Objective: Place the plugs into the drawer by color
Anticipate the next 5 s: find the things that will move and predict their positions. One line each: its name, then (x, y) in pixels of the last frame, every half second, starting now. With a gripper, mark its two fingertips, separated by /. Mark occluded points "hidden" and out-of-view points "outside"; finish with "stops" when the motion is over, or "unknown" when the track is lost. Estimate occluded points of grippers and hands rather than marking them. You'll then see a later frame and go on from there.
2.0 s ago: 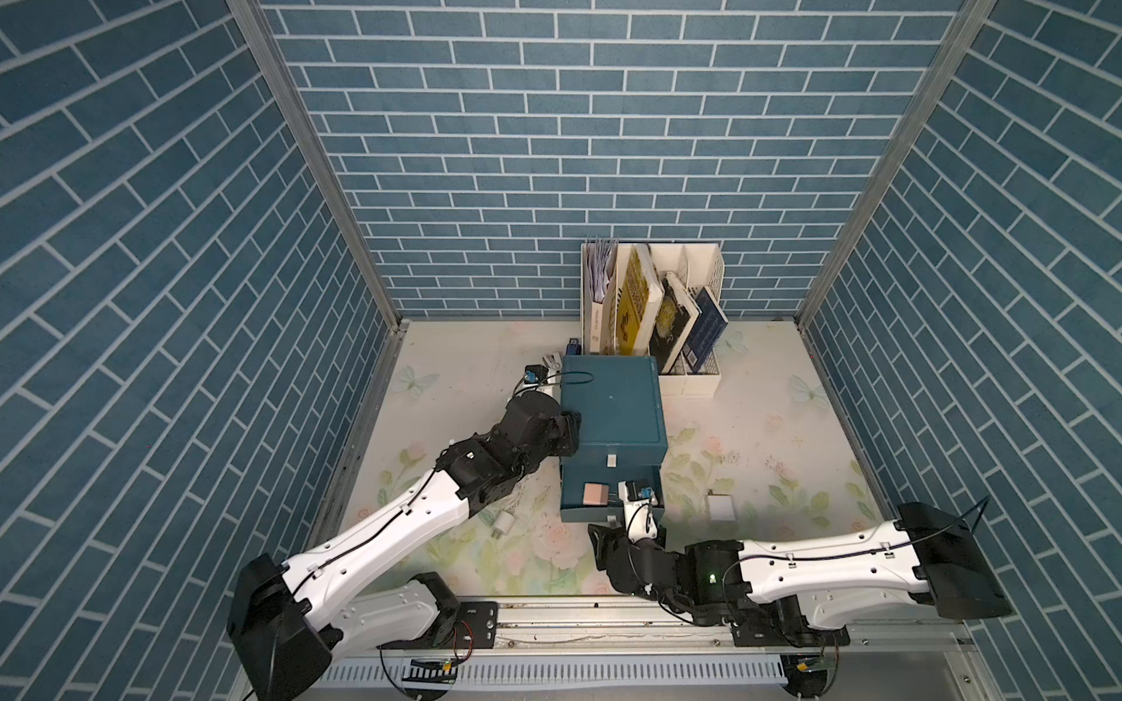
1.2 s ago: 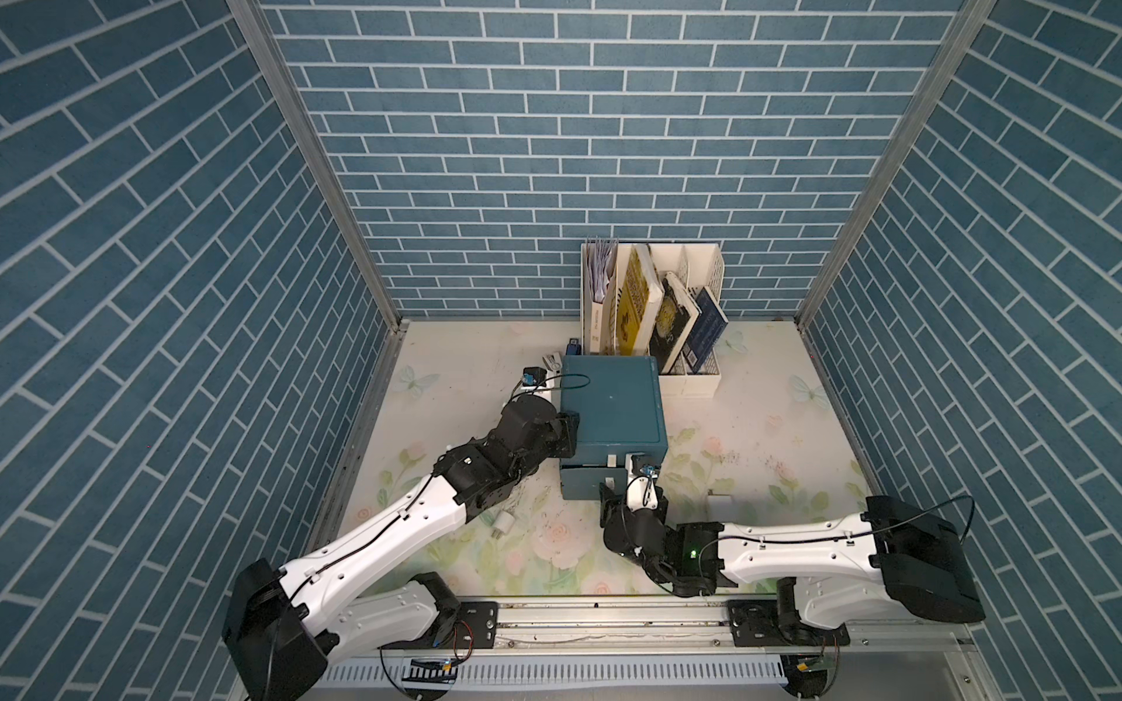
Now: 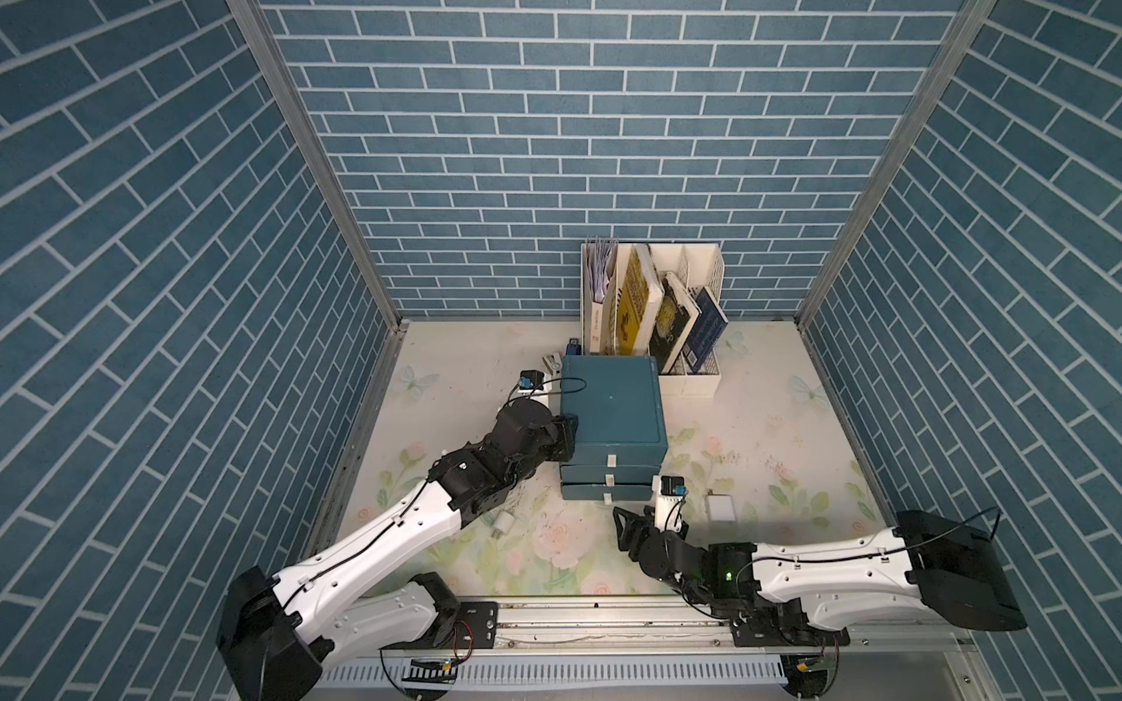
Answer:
teal bottom drawer: (608, 475) (608, 475) (608, 475) (608, 475) (608, 475) (608, 482) (608, 482) (608, 482) (608, 483) (610, 502) (612, 510)
robot's right gripper: (614, 511)/(643, 509) (604, 509)/(625, 513) (604, 501)/(620, 507) (604, 502)/(611, 504) (608, 504)/(609, 504) (617, 538)/(617, 538) (602, 511)/(619, 517) (601, 507)/(612, 512) (608, 510)/(608, 511) (614, 536)/(614, 536) (615, 545)/(625, 548)

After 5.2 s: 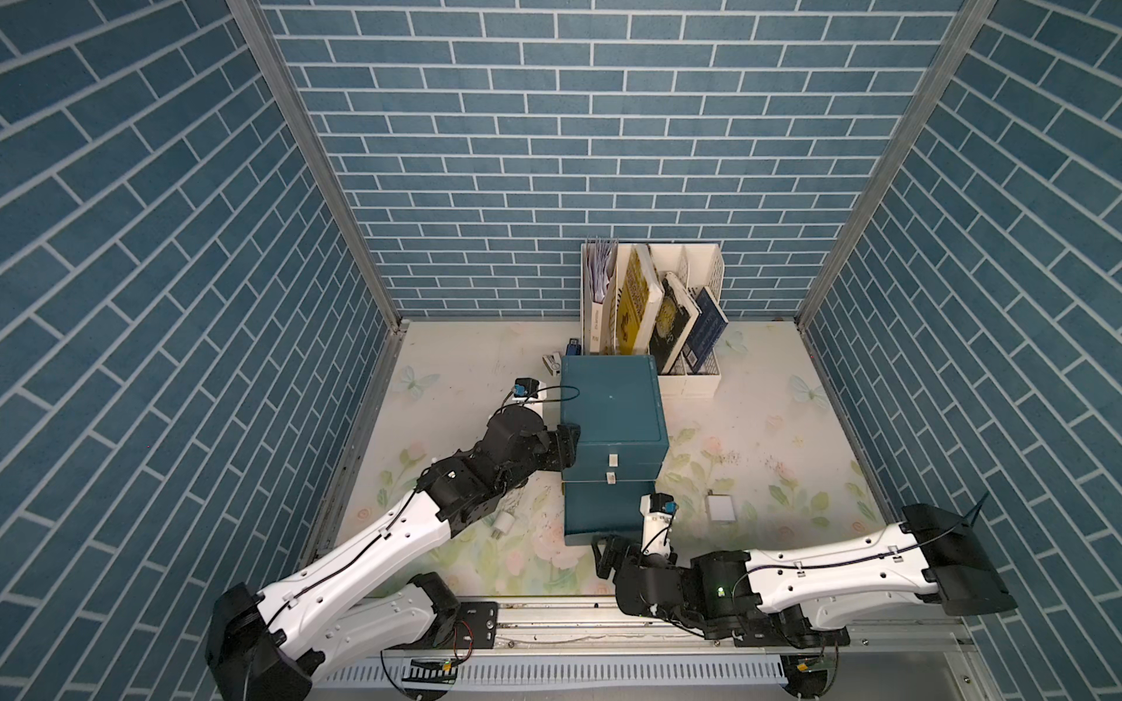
square white plug: (721, 508) hidden (721, 508) hidden hidden hidden (640, 515) hidden hidden hidden (636, 520)
robot's left gripper: (548, 430)/(580, 431) (532, 419)/(569, 418) (536, 429)/(573, 429) (549, 431)/(581, 432) (550, 431)/(582, 431) (546, 432)/(577, 431) (546, 432)/(577, 431) (544, 433)/(574, 432) (542, 433)/(574, 432) (520, 430)/(558, 425) (476, 505)/(512, 490)
robot's right gripper: (594, 539)/(633, 546) (689, 468)/(729, 483) (713, 493)/(751, 506) (709, 502)/(738, 512) (705, 508)/(730, 515) (694, 495)/(719, 499) (638, 518)/(663, 511) (631, 513)/(656, 511) (626, 522)/(650, 520) (616, 512)/(650, 510) (631, 495)/(662, 492)

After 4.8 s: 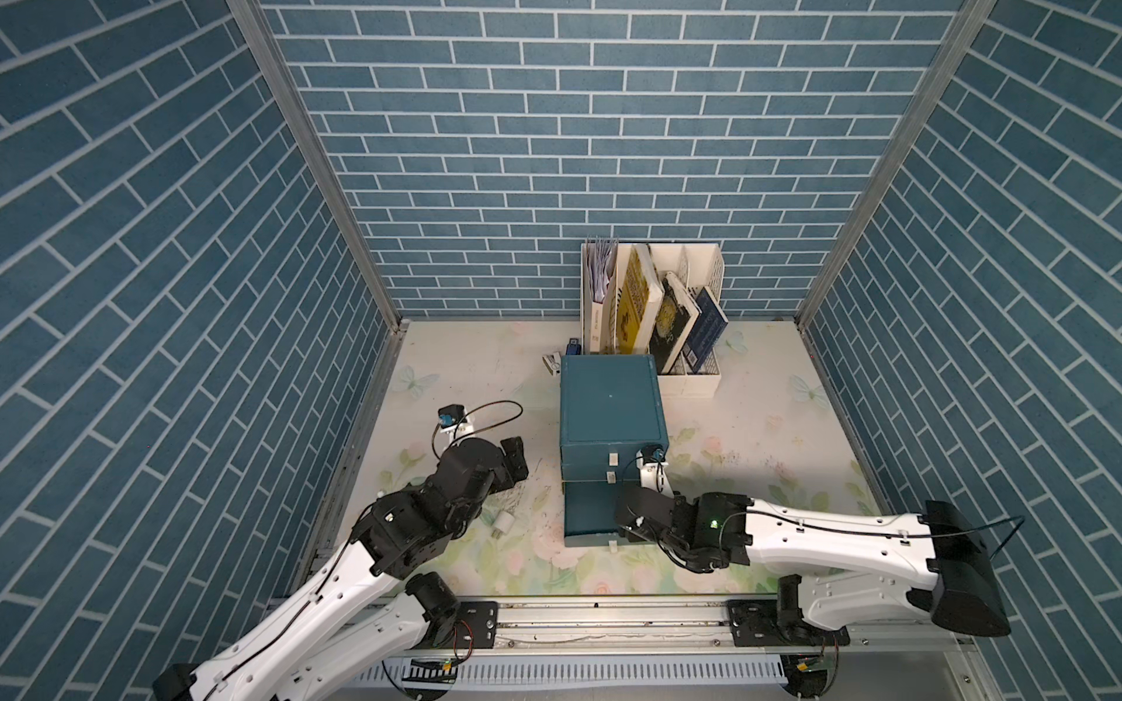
teal bottom drawer: (612, 510) (612, 510) (612, 510) (612, 510) (612, 510) (612, 510) (612, 510) (612, 511) (612, 512) (611, 498) (608, 473)
small white plug: (503, 522) hidden hidden hidden hidden hidden hidden hidden (619, 520) (619, 515) hidden
robot's left gripper: (480, 454)/(522, 441) (484, 525)/(517, 510) (495, 524)/(519, 514) (502, 519)/(524, 509) (504, 517)/(526, 508) (534, 477)/(557, 473) (584, 507)/(607, 514) (584, 495)/(625, 507) (529, 400)/(573, 395) (545, 411)/(578, 409) (548, 416)/(577, 415)
robot's right gripper: (616, 506)/(649, 502) (651, 495)/(682, 494) (658, 495)/(687, 496) (663, 495)/(691, 496) (667, 494)/(695, 495) (673, 488)/(701, 491) (679, 486)/(704, 489) (642, 520)/(678, 513) (599, 569)/(636, 555) (587, 535)/(624, 526) (576, 503)/(615, 490)

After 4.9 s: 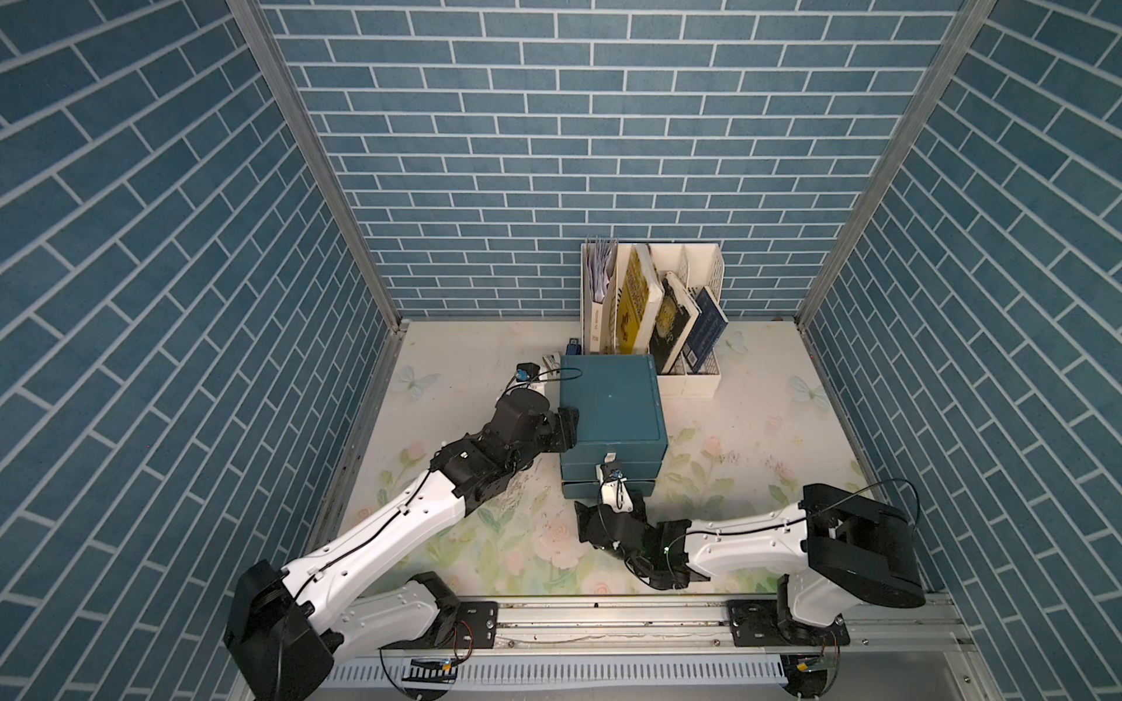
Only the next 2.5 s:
robot's left gripper: (548, 415)/(577, 414) (518, 404)/(566, 402) (390, 411)/(434, 387) (418, 424)/(462, 412) (423, 416)/(468, 406) (423, 415)/(468, 406)
robot's right gripper: (576, 504)/(615, 491) (604, 485)/(652, 471) (786, 421)/(839, 448) (772, 434)/(819, 452) (744, 413)/(789, 417) (744, 412)/(789, 416)

